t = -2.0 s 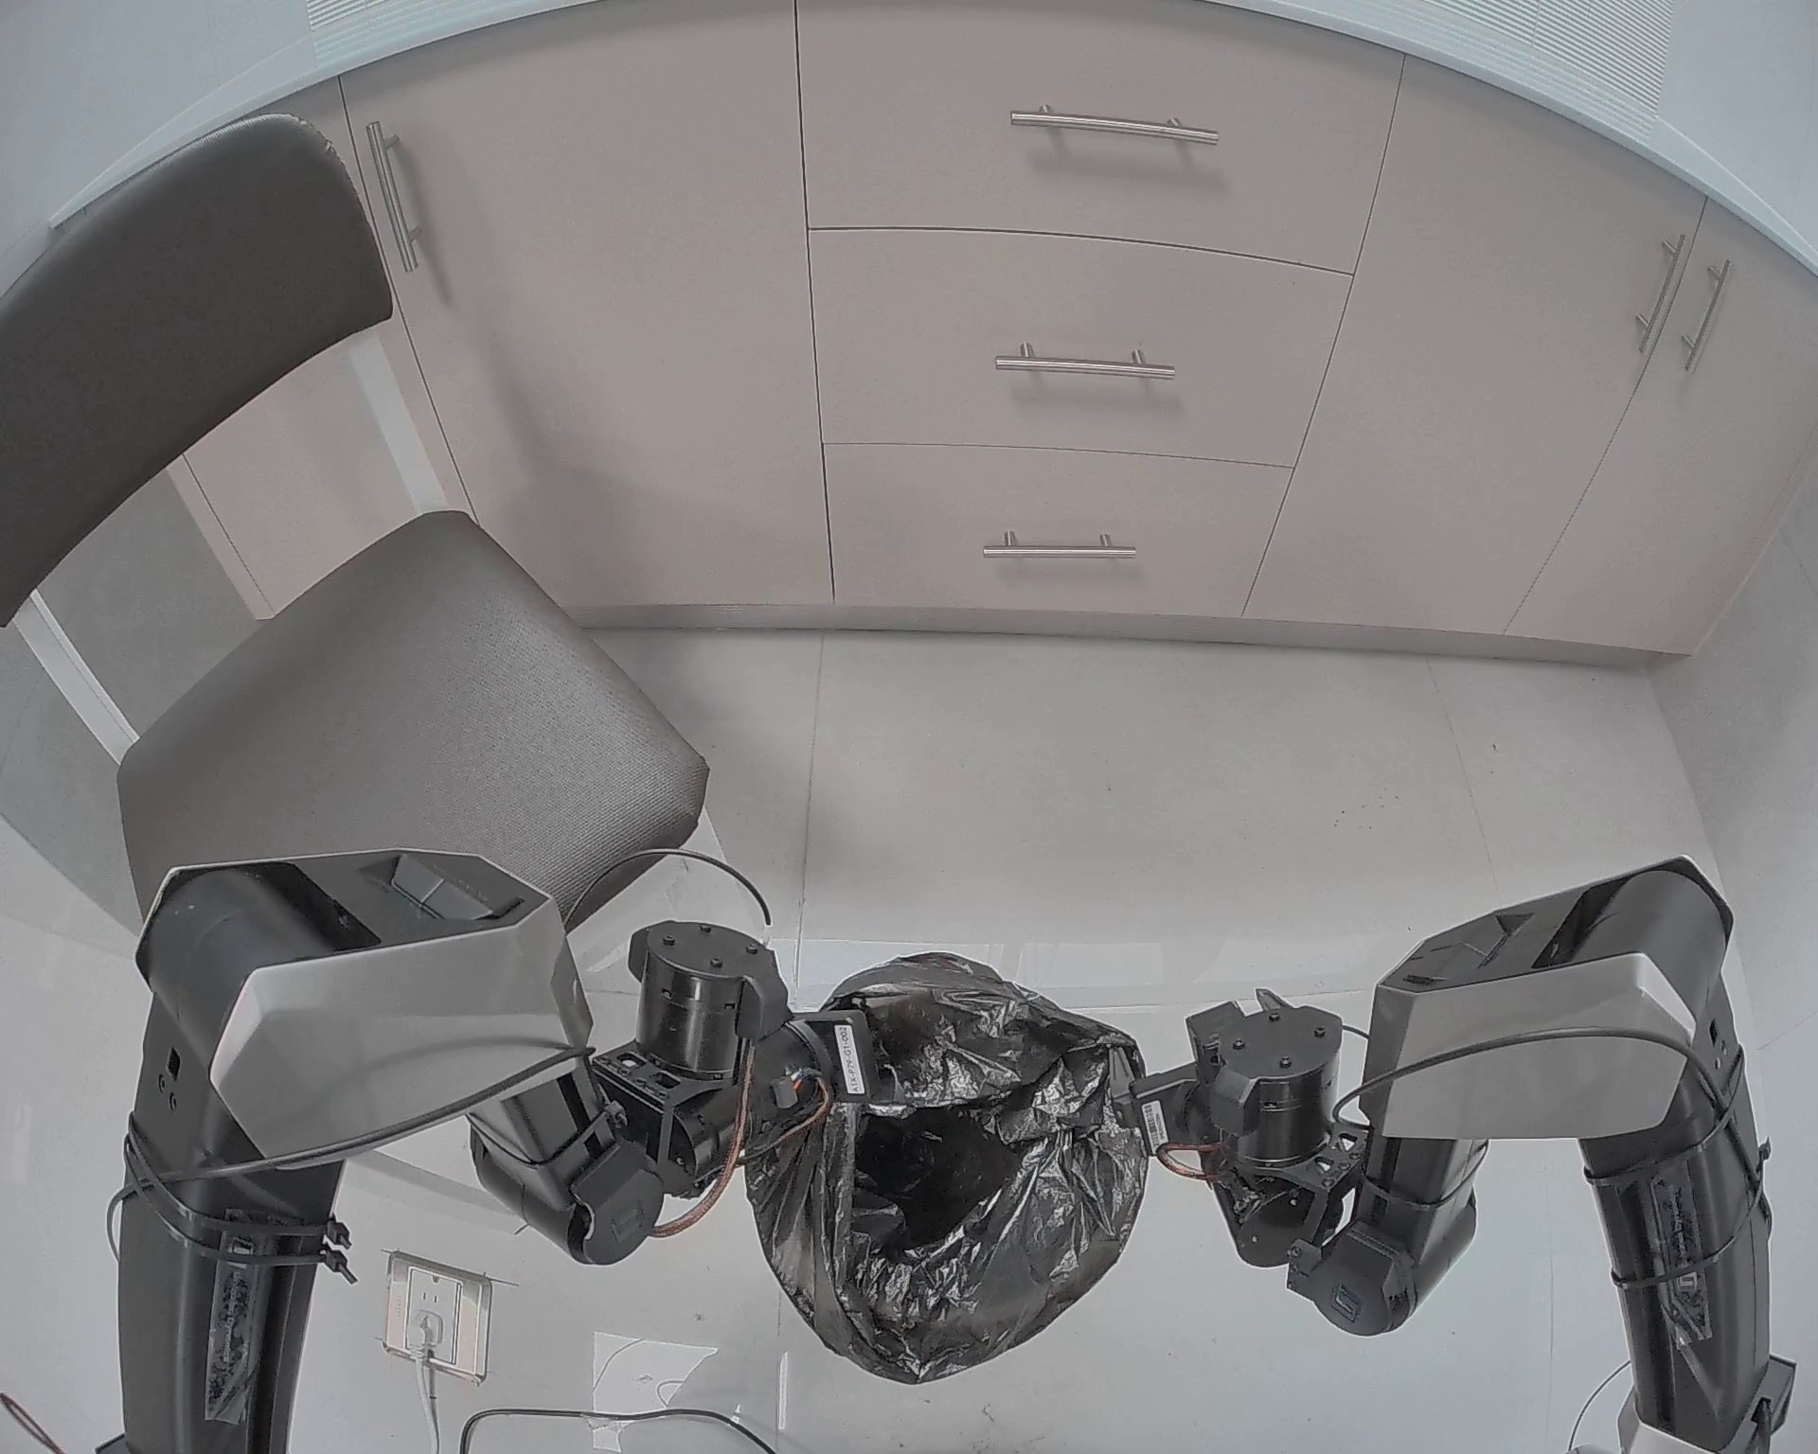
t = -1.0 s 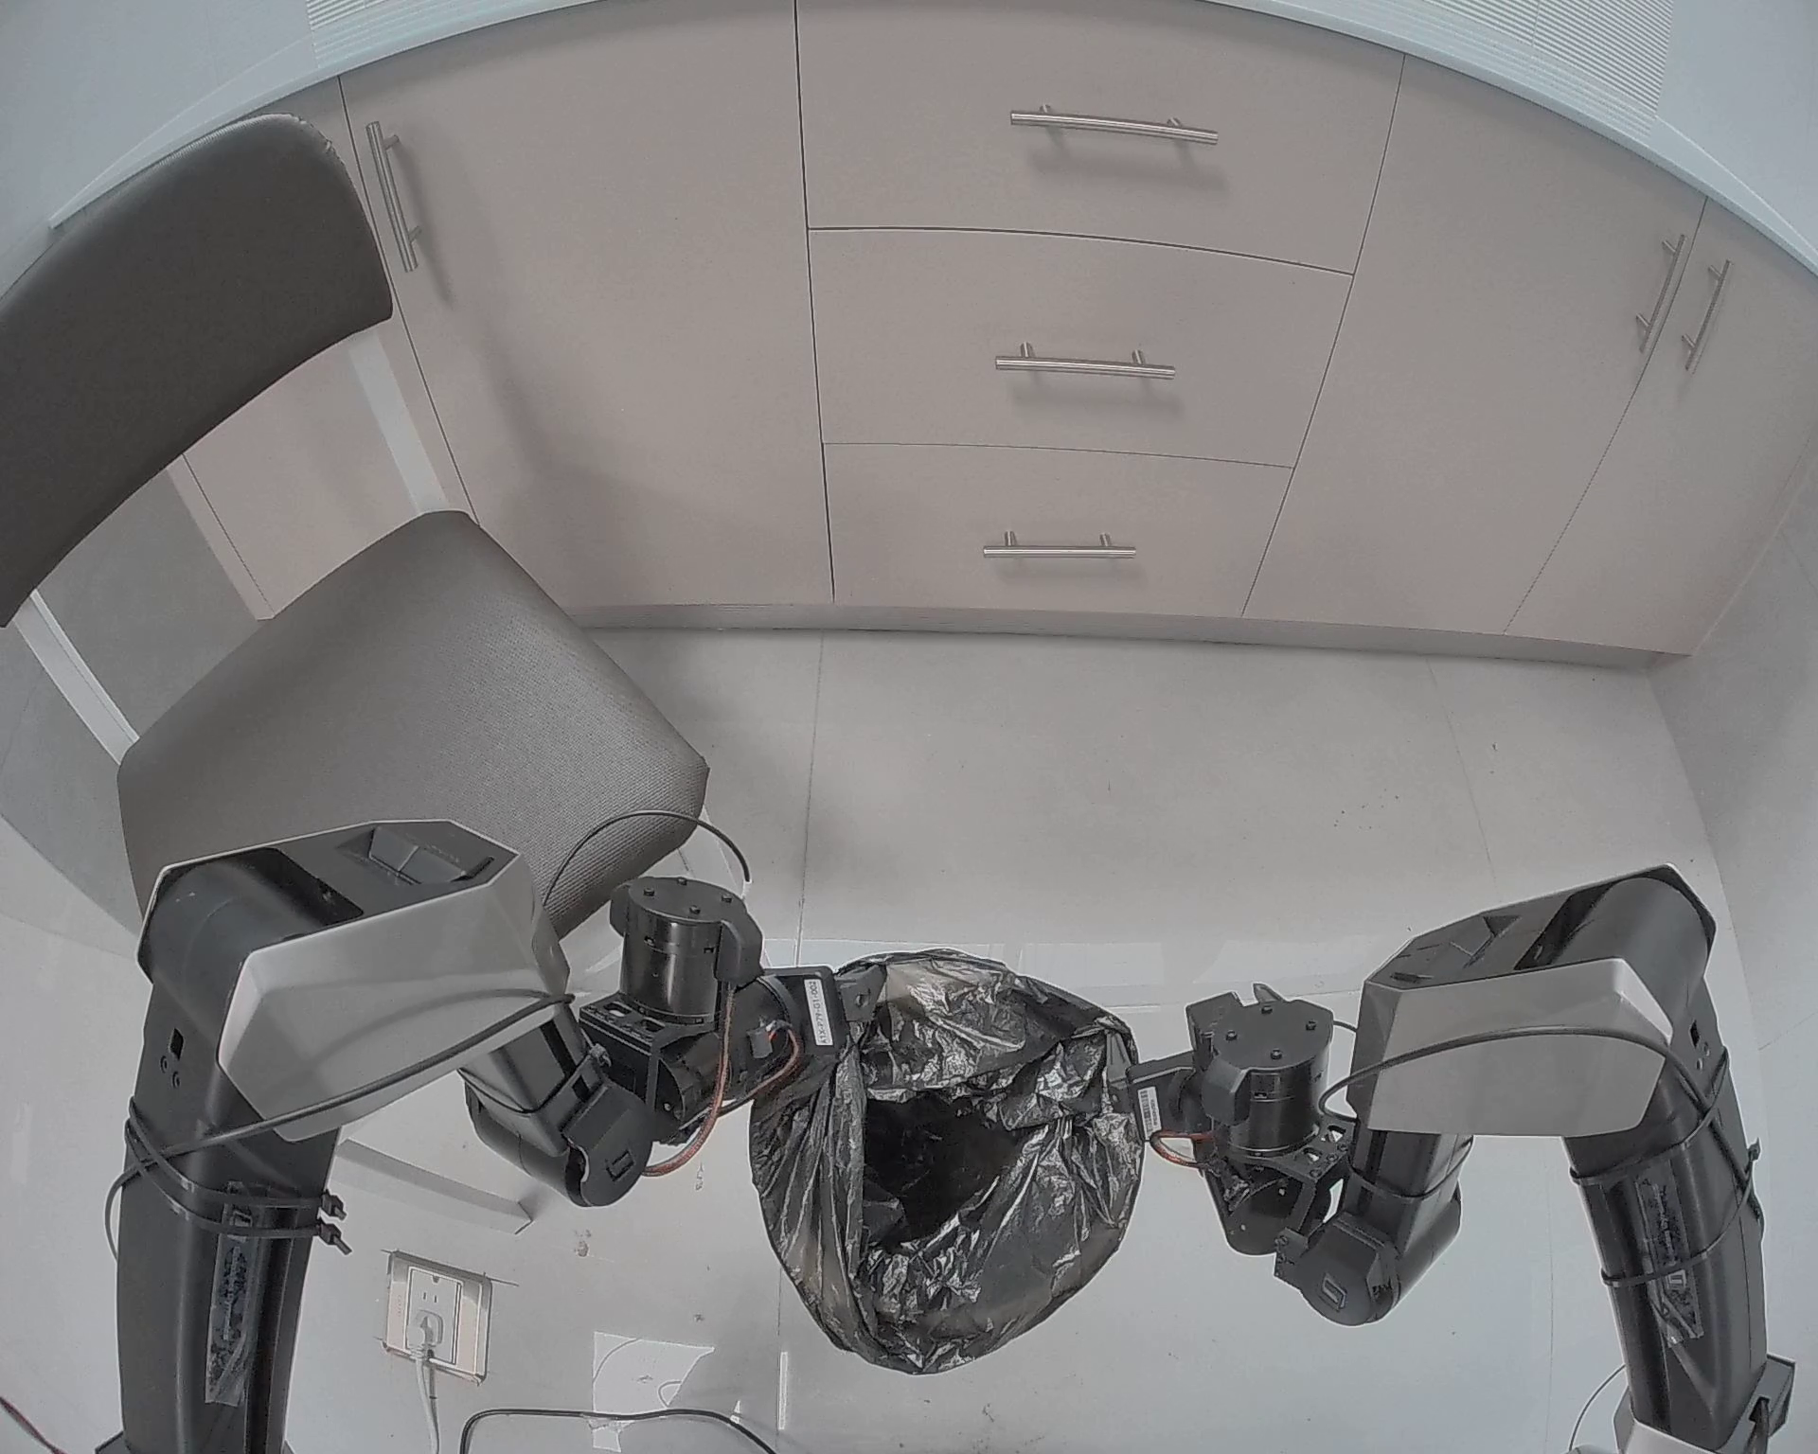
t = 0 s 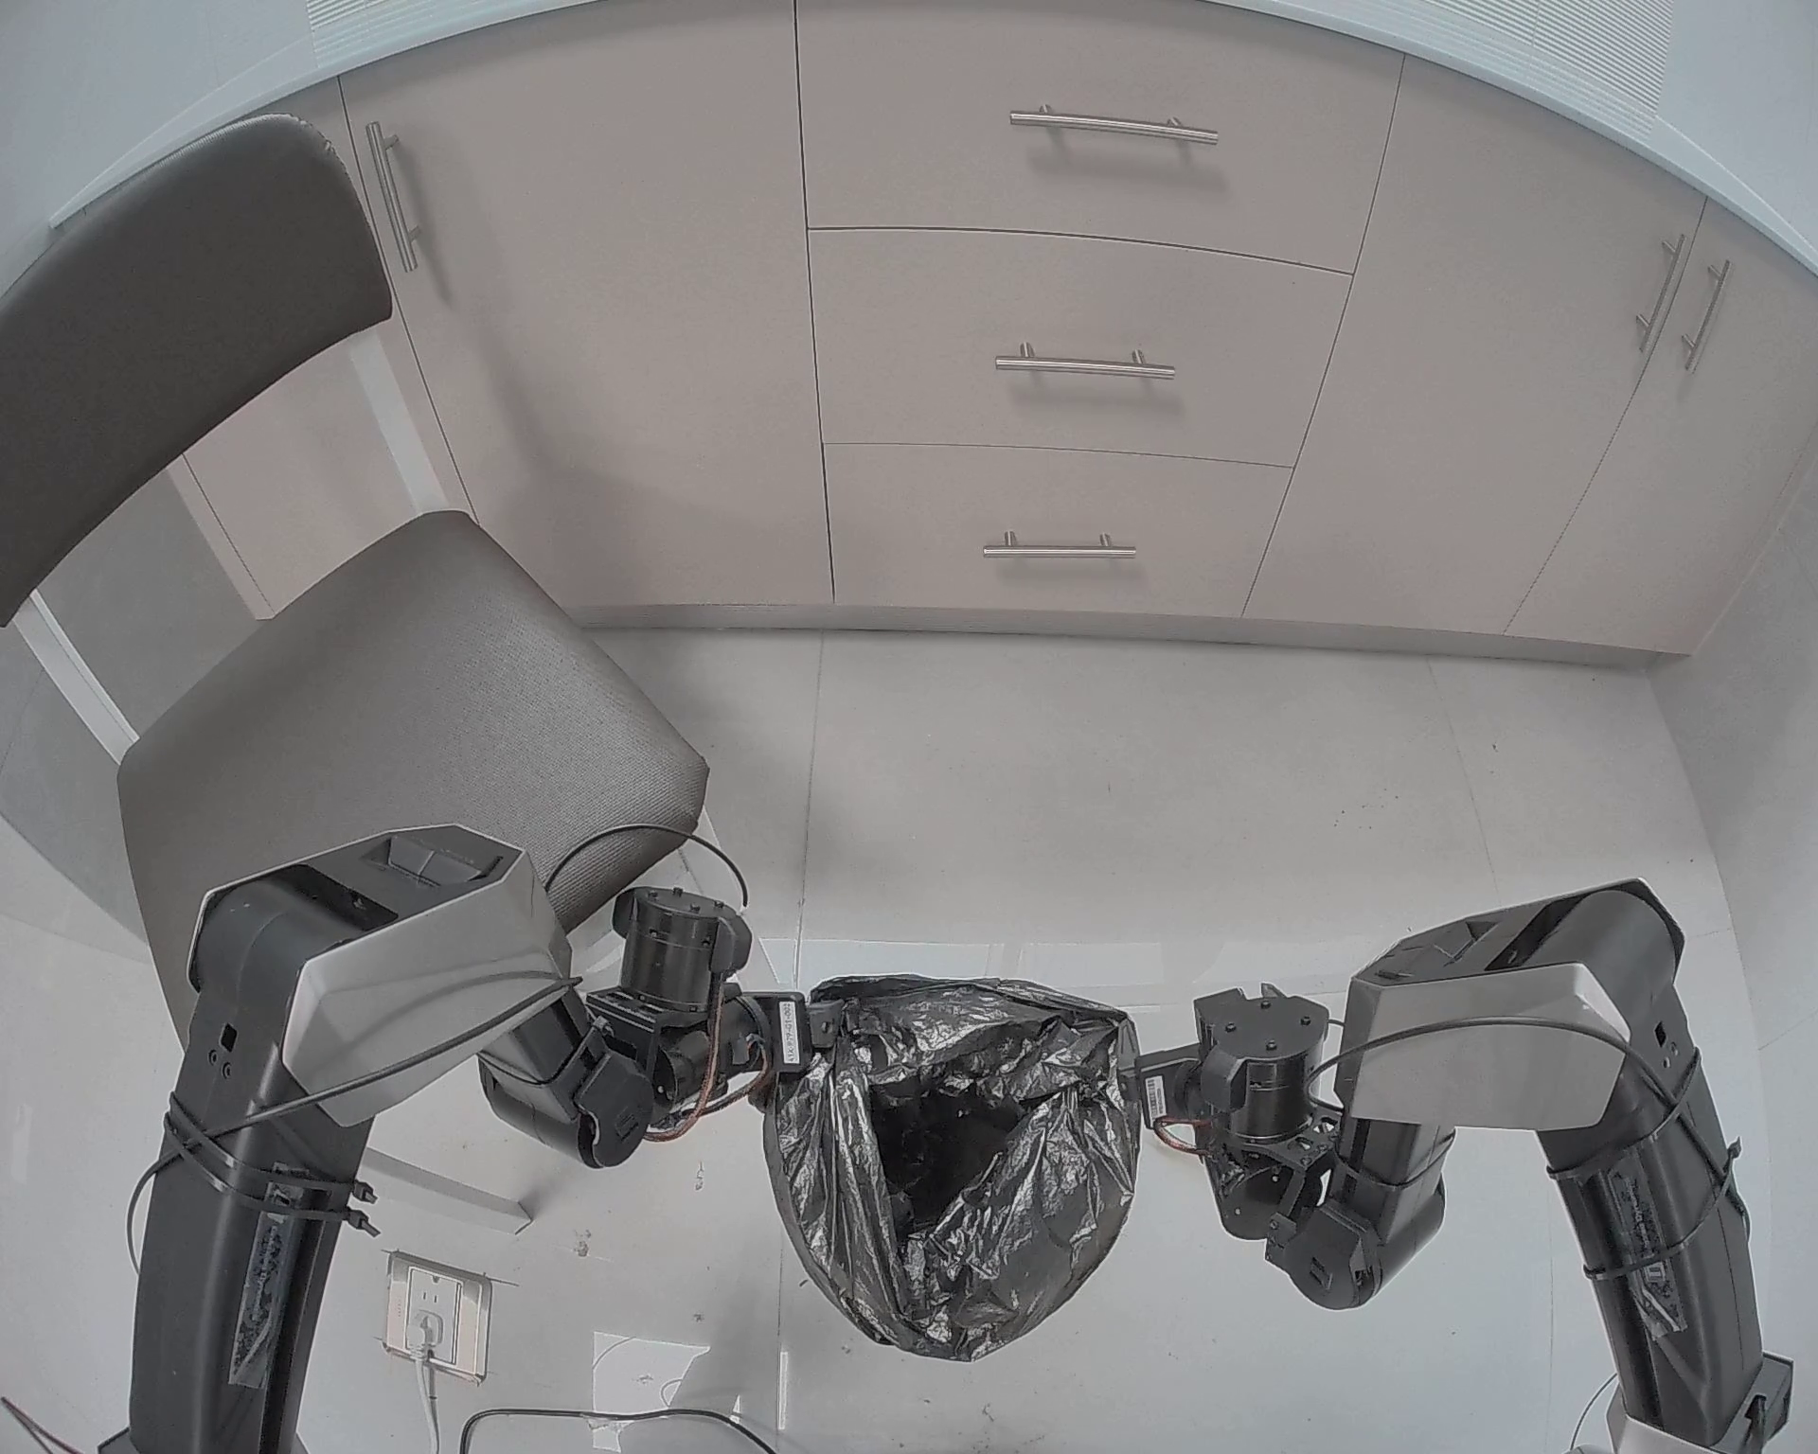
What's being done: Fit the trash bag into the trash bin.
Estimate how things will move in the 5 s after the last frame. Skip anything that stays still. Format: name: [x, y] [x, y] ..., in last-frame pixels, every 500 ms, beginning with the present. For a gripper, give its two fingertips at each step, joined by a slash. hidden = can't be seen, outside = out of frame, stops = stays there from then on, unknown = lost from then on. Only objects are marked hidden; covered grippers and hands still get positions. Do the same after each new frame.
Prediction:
robot's left gripper: [719, 1006]/[837, 1007] [711, 1035]/[829, 1038] [703, 1033]/[820, 1024] [705, 1008]/[821, 992] [712, 1020]/[829, 1005] [759, 1030]/[886, 1024] [763, 1007]/[894, 999] [793, 1007]/[929, 1002] stops
robot's right gripper: [1139, 1023]/[1267, 991] [1138, 1028]/[1265, 996] [1129, 1013]/[1263, 986] [1062, 1083]/[1200, 1041] [1063, 1114]/[1192, 1073] [1071, 1108]/[1199, 1069] [1107, 1087]/[1232, 1047] [1068, 1138]/[1196, 1086] [1043, 1206]/[1164, 1137] [1058, 1274]/[1165, 1184] [1057, 1249]/[1170, 1162]

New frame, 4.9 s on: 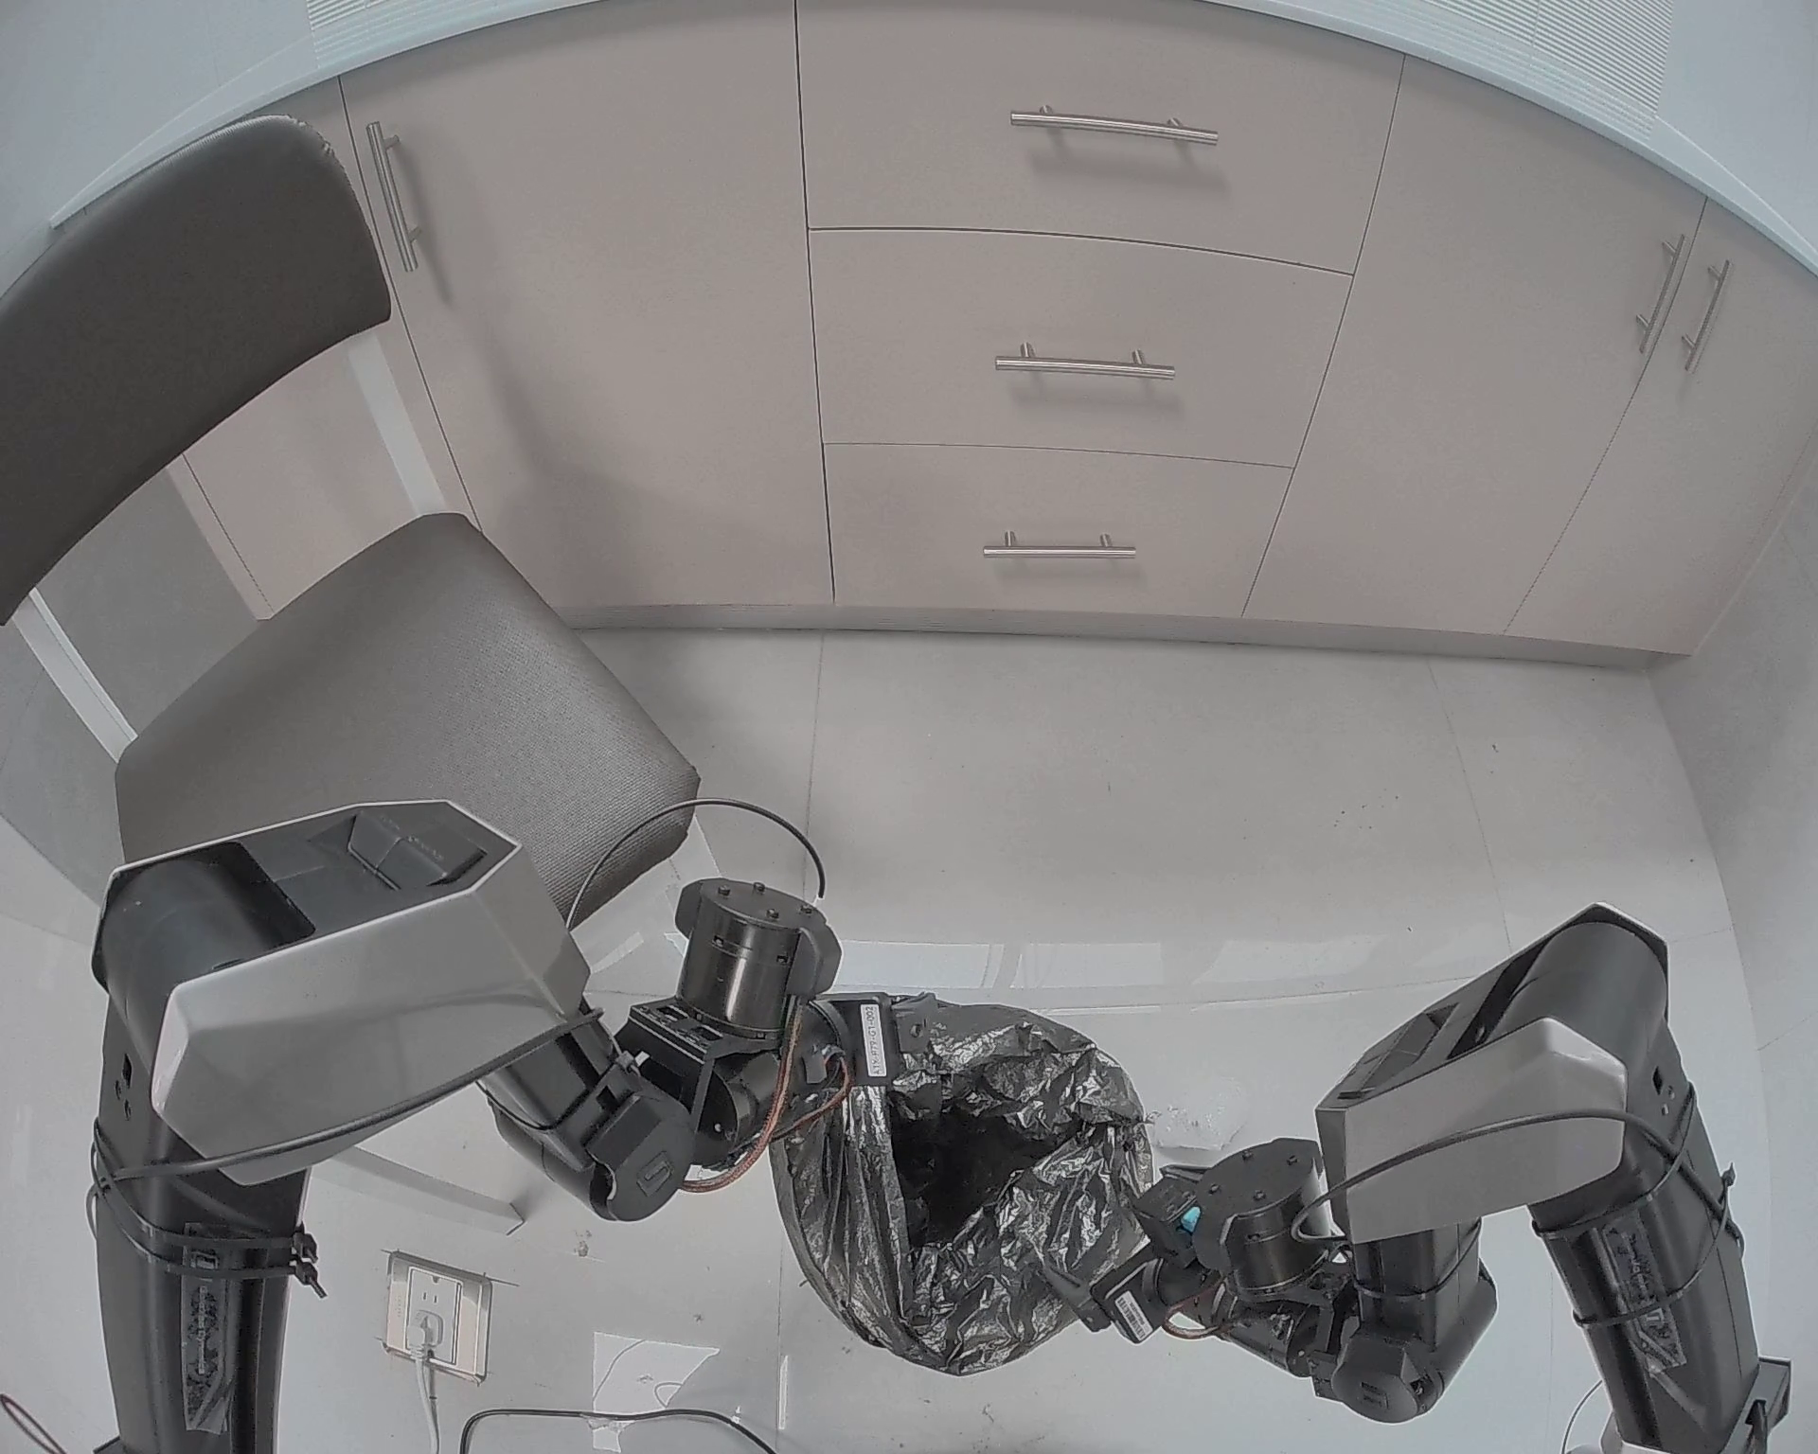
robot's left gripper: [792, 1010]/[928, 1006] [812, 994]/[953, 969] [860, 1010]/[1009, 983] [860, 1009]/[1009, 982] [858, 1010]/[1008, 984] [851, 1003]/[1002, 977] [851, 1004]/[1002, 978] [851, 1006]/[1002, 981] [768, 883]/[936, 860] [365, 799]/[542, 791] outside/[109, 990]
robot's right gripper: [1060, 1265]/[1170, 1176] [1045, 1174]/[1171, 1104] [1055, 1155]/[1180, 1094] [1112, 1169]/[1227, 1095] [1113, 1190]/[1226, 1110] [1068, 1138]/[1194, 1081] [1081, 1122]/[1204, 1072] [1094, 1140]/[1214, 1083] [1097, 1122]/[1221, 1064] [1114, 1024]/[1254, 969] [1126, 978]/[1274, 923]

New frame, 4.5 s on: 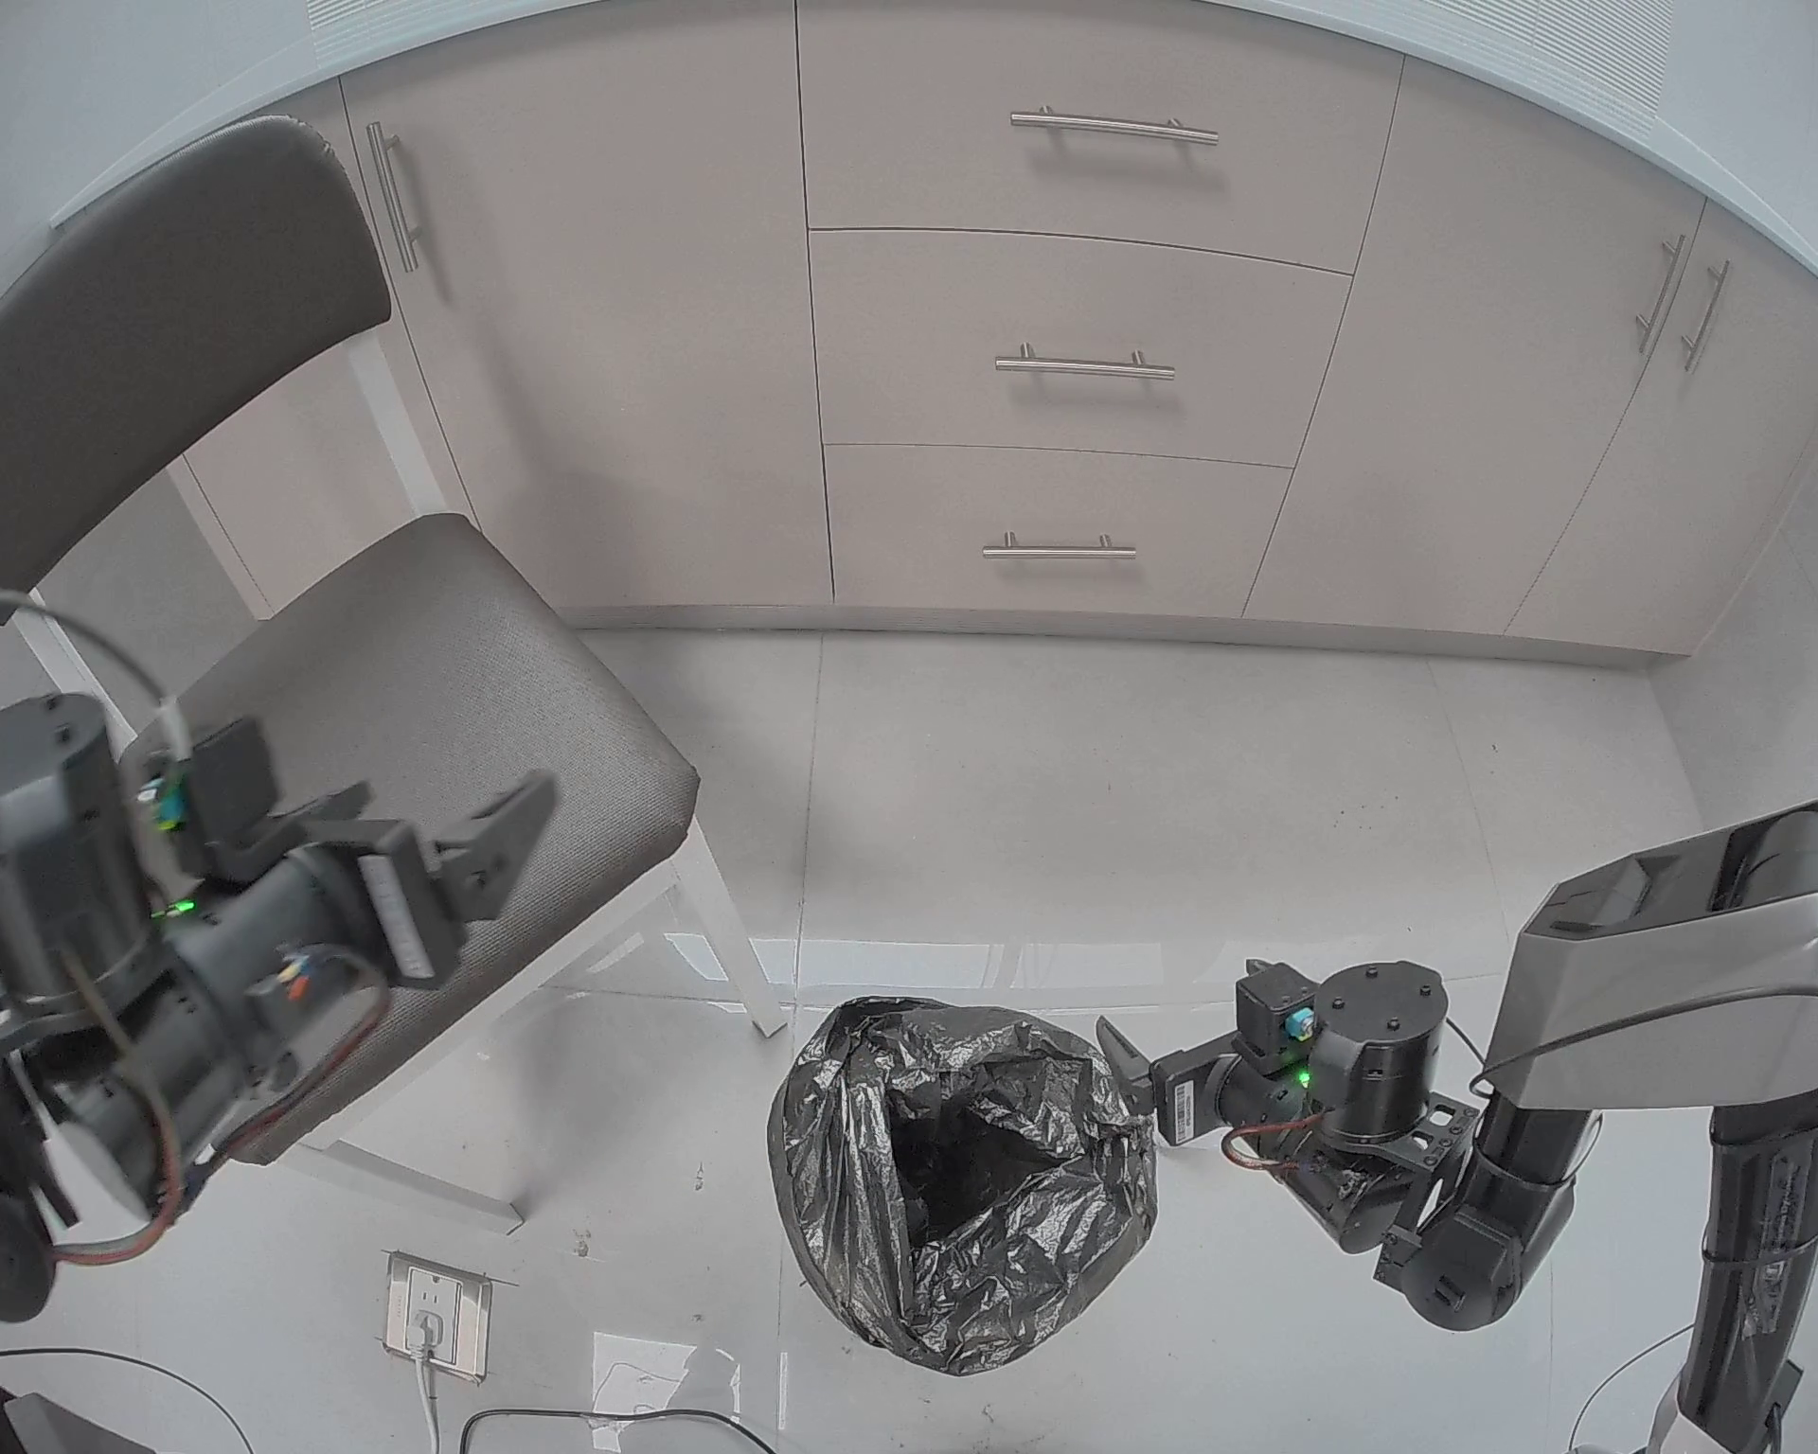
robot's left gripper: [365, 799]/[542, 791] outside/[109, 990] outside/[79, 1173] outside/[90, 1212] [55, 1219]/[179, 1268] [55, 1221]/[177, 1268] [59, 1217]/[197, 1285] [77, 1228]/[190, 1278] [80, 1226]/[210, 1292] stops
robot's right gripper: [1114, 1024]/[1254, 969] [1126, 978]/[1274, 923] [1118, 983]/[1270, 925] [1114, 993]/[1265, 934] [1166, 893]/[1310, 860] [1135, 786]/[1266, 759] [1141, 766]/[1259, 743] [1145, 778]/[1259, 755] [1147, 781]/[1256, 762] [1142, 900]/[1242, 864] [1172, 1062]/[1262, 1014]

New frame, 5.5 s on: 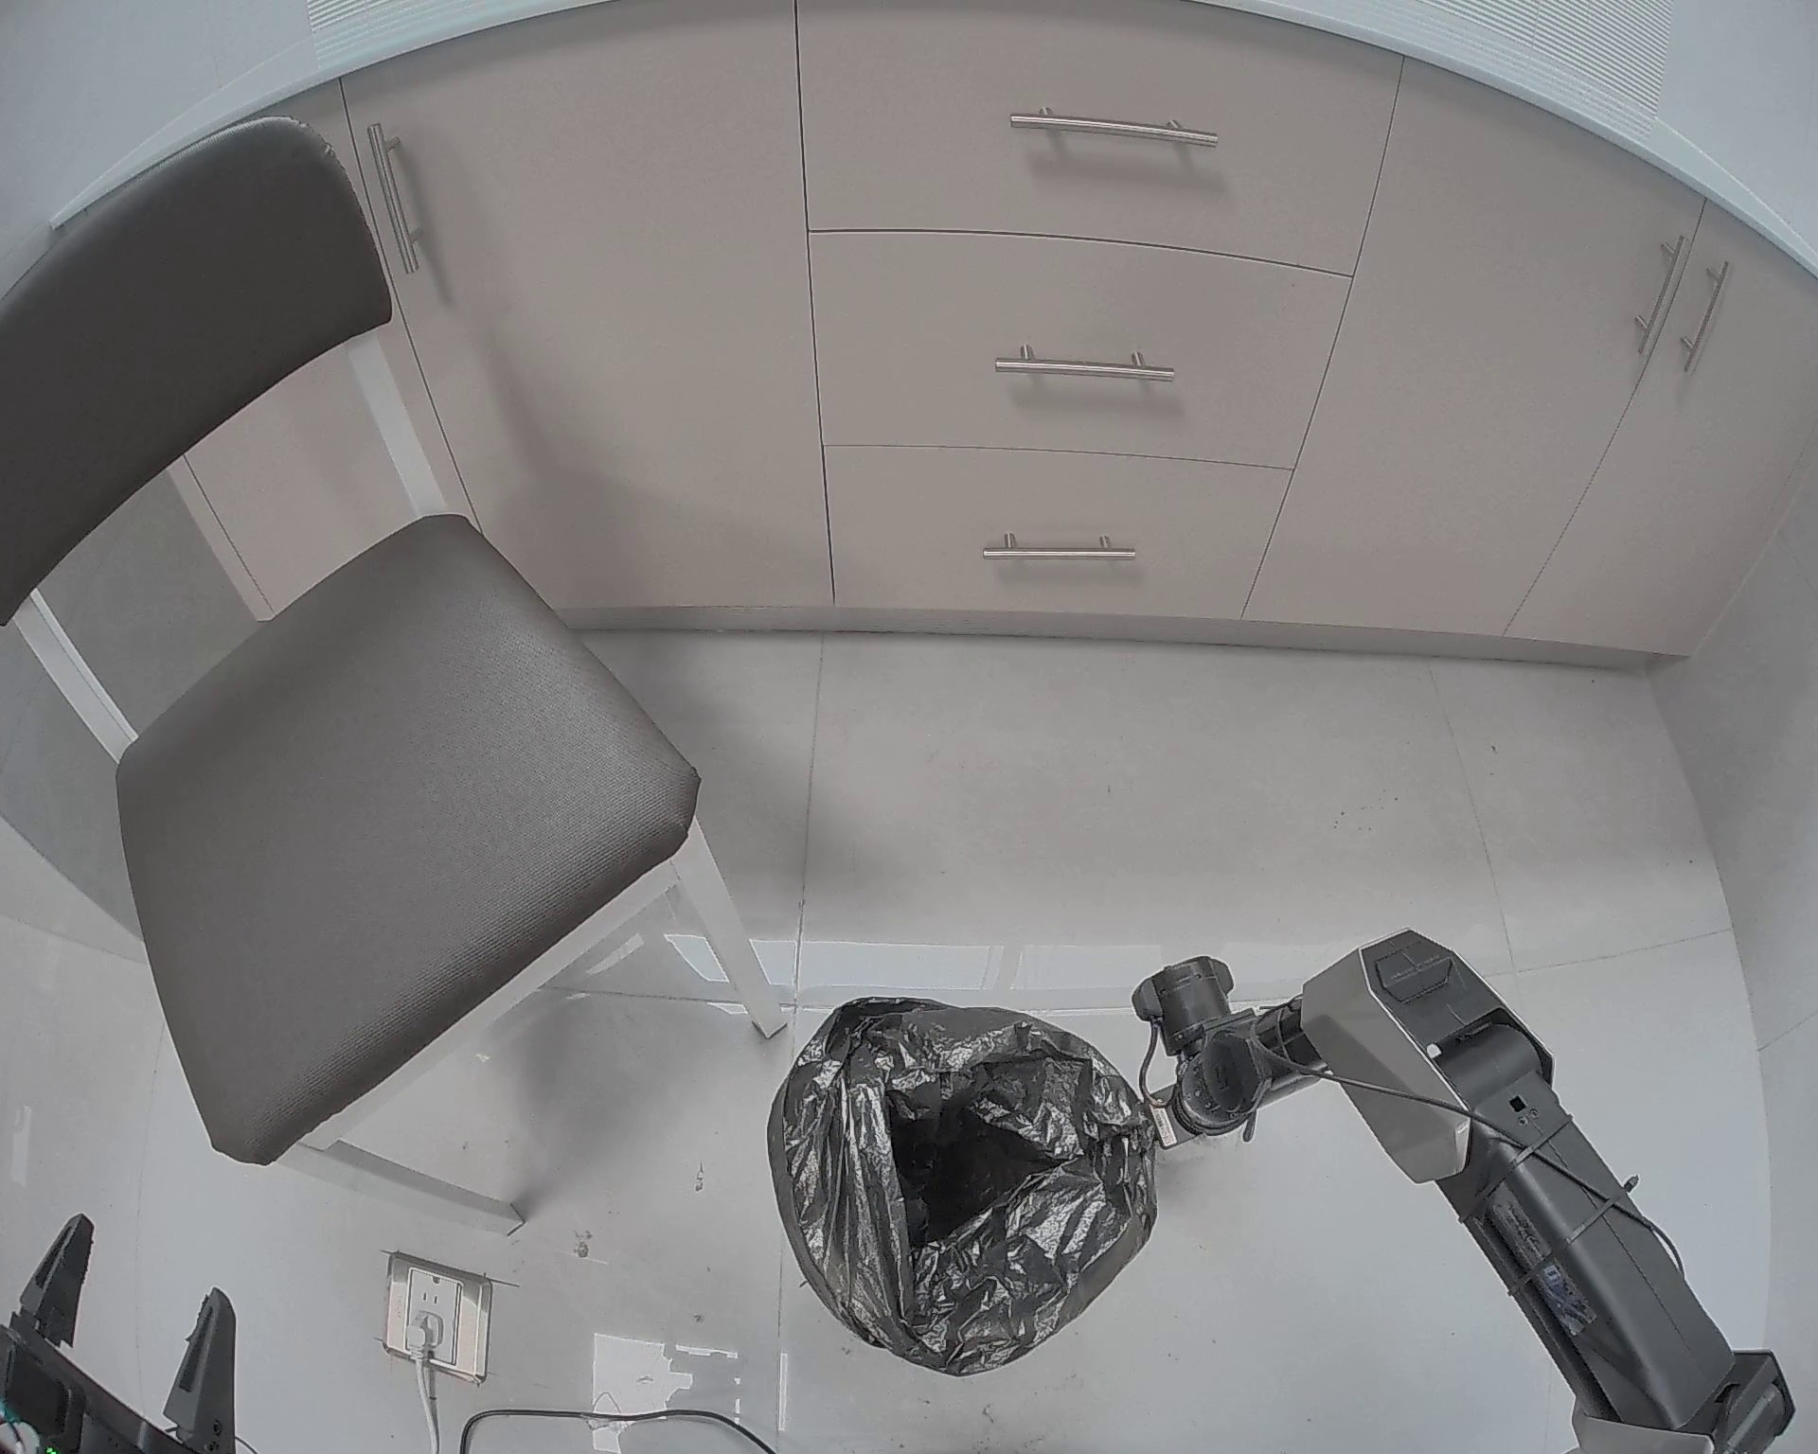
crumpled white paper: [1199, 1119] hidden hidden hidden hidden hidden hidden hidden [1065, 1062] [1015, 1160] [996, 1221]
robot's right gripper: [1164, 1125]/[1256, 1083] [1153, 1148]/[1248, 1112] [1153, 1146]/[1249, 1111] [1159, 1143]/[1255, 1109] [1198, 1130]/[1213, 1124] [1222, 1162]/[1237, 1155] [1226, 1118]/[1241, 1111] [1244, 952]/[1262, 944] [1114, 1001]/[1136, 985] [1035, 1134]/[1055, 1115] [1013, 1203]/[1030, 1184]

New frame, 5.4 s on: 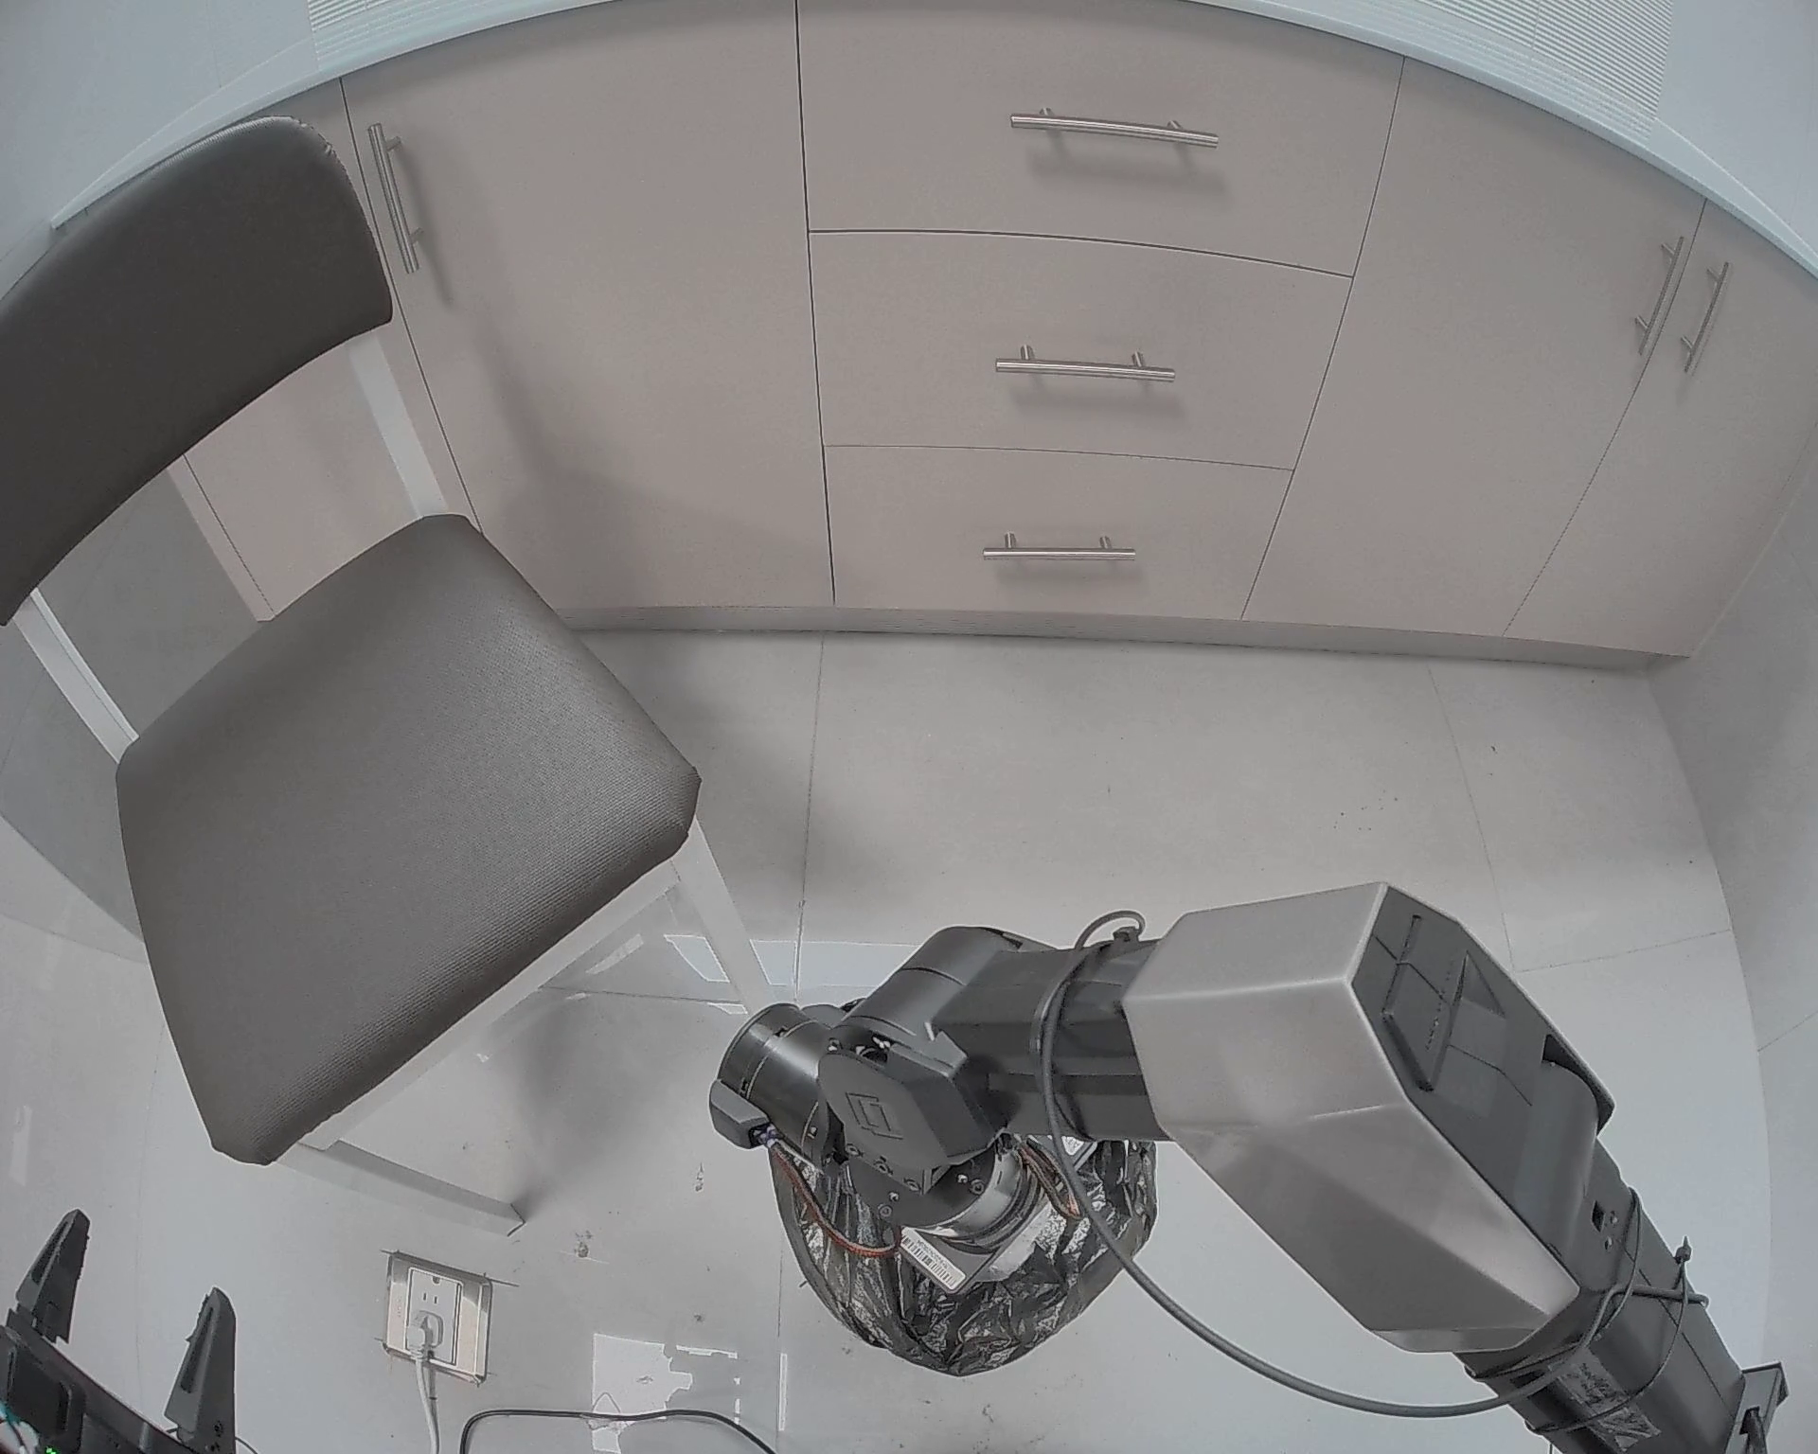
robot's right gripper: [1014, 1210]/[1030, 1191] [969, 1257]/[1074, 1140] [965, 1246]/[1071, 1129] [977, 1153]/[1099, 1035] [1273, 819]/[1418, 746] [1728, 608]/outside outside outside outside outside outside

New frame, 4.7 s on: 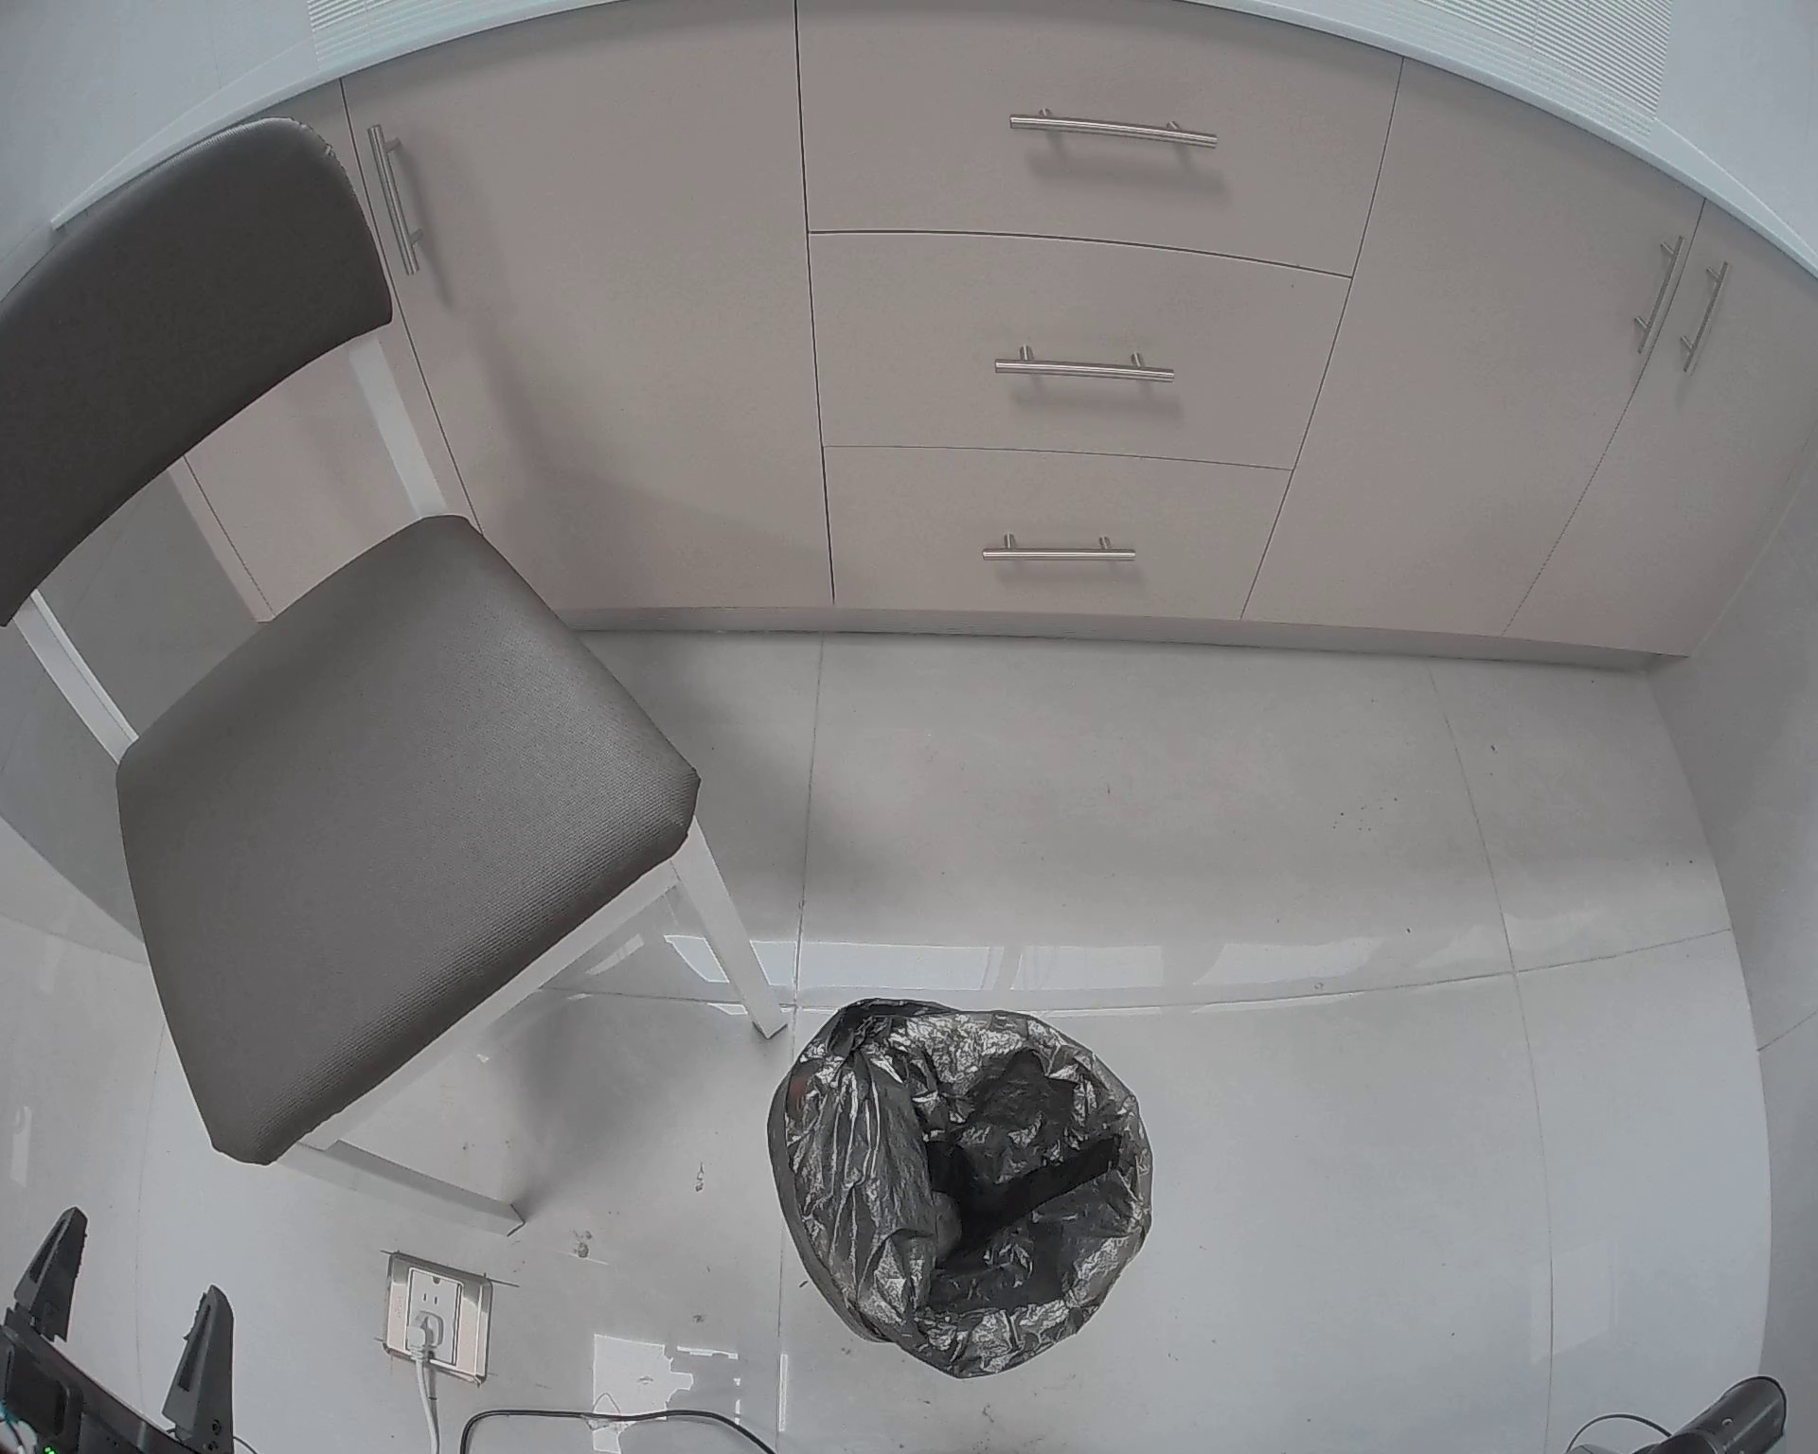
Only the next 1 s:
robot's right gripper: outside [1778, 1183]/outside [1702, 1231]/[1798, 1167]

